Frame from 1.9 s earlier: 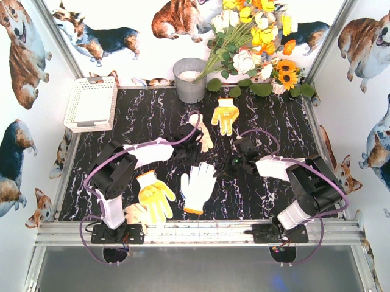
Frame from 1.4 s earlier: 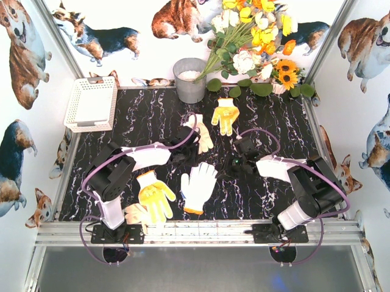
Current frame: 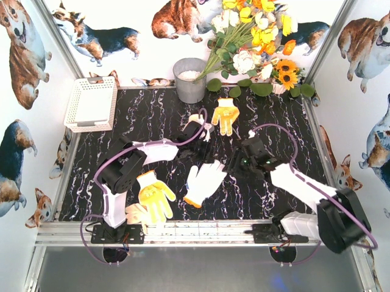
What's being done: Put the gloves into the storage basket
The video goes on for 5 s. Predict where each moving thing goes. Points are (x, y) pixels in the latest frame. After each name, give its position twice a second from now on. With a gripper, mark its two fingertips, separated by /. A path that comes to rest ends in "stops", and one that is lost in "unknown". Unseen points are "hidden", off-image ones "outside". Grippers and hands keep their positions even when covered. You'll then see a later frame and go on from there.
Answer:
robot's left gripper: (208, 160)/(213, 161) (193, 158)/(206, 158) (187, 178)/(198, 176) (191, 179)/(199, 177) (193, 181)/(195, 180) (193, 179)/(193, 179) (190, 181)/(190, 181) (190, 182)/(190, 182) (190, 181)/(190, 181) (186, 180)/(191, 181) (188, 181)/(197, 182)
robot's right gripper: (223, 170)/(230, 172) (218, 182)/(224, 185) (215, 189)/(219, 192) (213, 188)/(217, 190) (212, 187)/(216, 189) (209, 175)/(217, 178) (196, 167)/(202, 167) (190, 168)/(194, 167) (187, 172)/(190, 171) stops

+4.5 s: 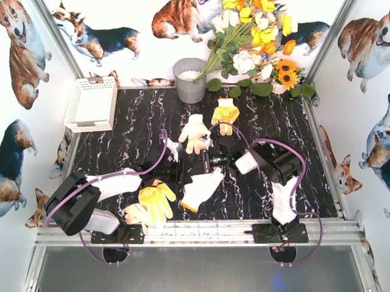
white glove with orange cuff: (200, 187) (200, 186) (200, 184) (194, 180) (188, 176) (177, 168) (155, 151) (139, 131) (125, 116) (116, 106) (109, 99)
robot's left gripper: (185, 180)/(192, 181) (188, 181)/(198, 182) (194, 182)/(199, 182) (198, 183)/(201, 182) (195, 183)/(195, 183) (172, 171)/(172, 171) (149, 152)/(149, 152) (136, 130)/(136, 130) (124, 114)/(124, 114) (117, 97)/(117, 97) (106, 102)/(106, 102)
robot's right gripper: (189, 174)/(189, 174) (188, 171)/(188, 171) (189, 168)/(189, 168) (189, 168)/(189, 168) (191, 165)/(196, 164) (205, 161)/(216, 159) (216, 163)/(229, 161) (224, 166)/(238, 164) (227, 167)/(242, 165) stops

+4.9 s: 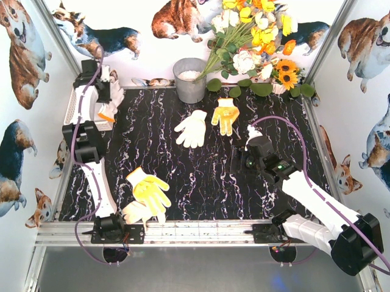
white glove with orange cuff: (110, 99) (105, 99) (98, 101) (92, 104) (101, 108) (121, 108) (131, 100) (132, 89) (157, 99) (178, 104) (181, 102)
white storage basket: (91, 105) (90, 105) (90, 105) (90, 105) (94, 105) (110, 108) (125, 111) stops
robot's left gripper: (108, 102)/(108, 102) (105, 101)/(105, 101) (94, 99)/(94, 99) (93, 102)/(93, 102) (106, 105)/(106, 105) (134, 112)/(134, 112) (132, 92)/(132, 92) (135, 78)/(135, 78) (164, 84)/(164, 84) (182, 96)/(182, 96) (183, 94)/(183, 94)
robot's right gripper: (226, 167)/(240, 167) (226, 168)/(240, 167) (225, 168)/(239, 168) (224, 168)/(238, 168) (224, 167)/(238, 167) (225, 169)/(238, 169) (225, 169)/(238, 169) (224, 168)/(238, 169) (224, 168)/(238, 168) (200, 138)/(211, 143) (187, 111)/(195, 118)

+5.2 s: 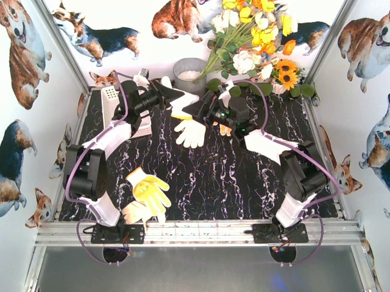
white glove with orange cuff: (182, 102) (180, 102) (178, 115) (177, 123) (176, 130) (172, 129) (151, 104) (131, 88) (127, 92) (128, 98) (133, 107)
robot's left gripper: (184, 93)/(184, 93) (184, 94)/(184, 94) (180, 107)/(180, 105) (178, 119)/(178, 111) (180, 125)/(180, 119) (178, 120)/(178, 119) (153, 91)/(153, 90) (133, 77)/(133, 77) (130, 81)/(130, 81) (133, 88)/(133, 88) (137, 106)/(137, 106)
robot's right gripper: (183, 109)/(190, 115) (180, 111)/(180, 111) (176, 119)/(176, 120) (174, 126)/(174, 126) (171, 128)/(171, 128) (169, 127)/(174, 132) (176, 131)/(184, 135) (186, 138)/(196, 141) (192, 143)/(202, 146) (194, 142)/(204, 145) (195, 143)/(205, 147)

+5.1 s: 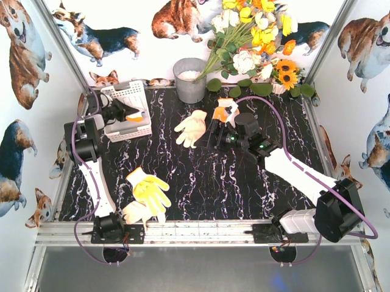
white glove with orange cuff: (134, 109) (132, 113) (128, 114) (125, 116) stops
yellow-palmed glove: (149, 192) (149, 192) (149, 192) (149, 192) (149, 192) (149, 192) (150, 190) (160, 179) (179, 169) (197, 172) (203, 170)
robot's left gripper: (138, 110)/(138, 110) (135, 120)/(137, 115) (125, 125)/(133, 112) (109, 121)/(122, 109) (125, 148)/(143, 141) (131, 184)/(138, 178) (135, 182)/(137, 180) (149, 161)/(149, 161) (189, 145)/(189, 145) (200, 157)/(200, 157) (202, 161)/(202, 161)
robot's right gripper: (195, 144)/(205, 147) (196, 144)/(207, 147) (200, 145)/(211, 147) (211, 146)/(224, 148) (216, 156)/(229, 158) (216, 154)/(228, 158) (217, 155)/(229, 158) (217, 155)/(229, 158) (209, 157)/(220, 155) (207, 156)/(216, 148) (203, 160)/(208, 155)

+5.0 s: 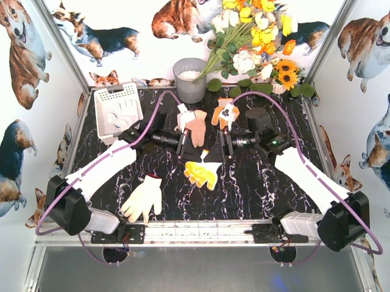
yellow-palmed glove: (203, 170) (206, 170) (205, 160) (200, 155) (213, 172) (214, 173) (215, 172) (209, 174) (207, 175) (205, 176) (204, 176)
robot's left gripper: (202, 161)/(202, 161) (201, 161)/(203, 162) (154, 129)/(170, 131) (134, 130)/(154, 129) (164, 149)/(179, 147) (200, 171)/(205, 170) (207, 169)/(209, 168) (206, 162)/(208, 162) (207, 156)/(211, 156) (210, 173)/(213, 172) (205, 177)/(208, 177)
robot's right gripper: (203, 160)/(208, 155) (205, 160)/(205, 160) (207, 152)/(207, 152) (209, 146)/(214, 150) (228, 156)/(239, 158) (223, 163)/(226, 164) (226, 169)/(229, 170) (214, 181)/(220, 184) (215, 171)/(222, 175) (220, 178)/(225, 182) (214, 184)/(217, 185)

